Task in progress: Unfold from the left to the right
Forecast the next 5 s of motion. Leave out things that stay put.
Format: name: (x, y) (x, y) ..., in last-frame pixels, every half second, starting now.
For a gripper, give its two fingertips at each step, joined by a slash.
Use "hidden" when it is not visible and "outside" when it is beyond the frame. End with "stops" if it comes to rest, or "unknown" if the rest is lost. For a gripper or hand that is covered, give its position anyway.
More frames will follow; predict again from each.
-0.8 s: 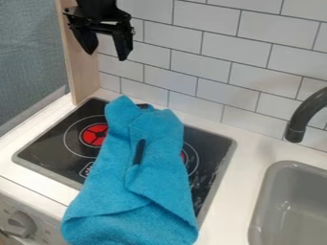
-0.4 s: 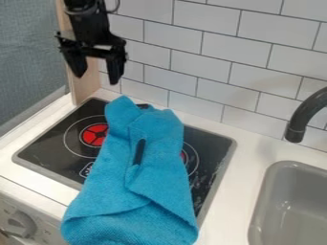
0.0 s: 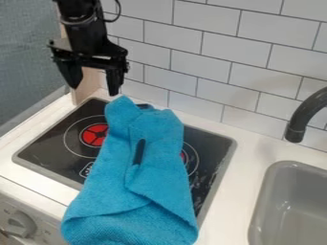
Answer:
blue towel: (137, 181) (137, 181) (137, 181) (137, 181) (134, 180) (132, 179) (131, 178) (133, 175) (150, 175) (168, 176) (172, 176)
black robot gripper: (74, 88)/(113, 96) (91, 142)/(133, 152) (112, 161)/(153, 175) (112, 164)/(151, 179) (123, 167)/(144, 175) (132, 162)/(141, 166) (137, 150)/(146, 152) (162, 135)/(172, 138) (187, 147)/(197, 149) (212, 159)/(222, 161) (215, 153)/(243, 156)

